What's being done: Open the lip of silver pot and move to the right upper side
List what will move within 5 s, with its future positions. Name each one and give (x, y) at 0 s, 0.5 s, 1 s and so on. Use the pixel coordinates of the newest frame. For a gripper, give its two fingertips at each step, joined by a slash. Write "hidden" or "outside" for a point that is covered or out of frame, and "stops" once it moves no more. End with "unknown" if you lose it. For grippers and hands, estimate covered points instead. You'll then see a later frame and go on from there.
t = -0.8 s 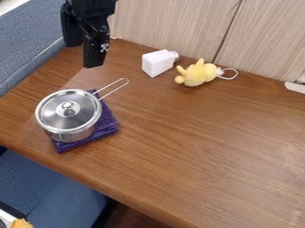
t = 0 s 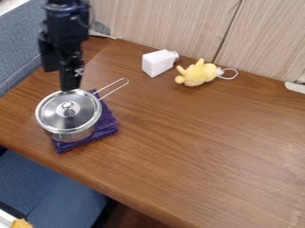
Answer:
silver pot lid: (69, 110) (69, 110) (69, 111) (69, 112) (69, 112) (68, 113) (66, 116) (92, 99) (164, 94) (201, 103) (205, 106)
black robot gripper: (51, 70)/(70, 89) (52, 87)/(67, 107) (55, 98)/(69, 118) (60, 100)/(74, 121) (66, 102)/(75, 116) (67, 105)/(73, 115) (66, 108)/(71, 117) (92, 92)/(98, 99) (165, 87)/(172, 93) (200, 97)/(209, 103) (201, 97)/(216, 108)

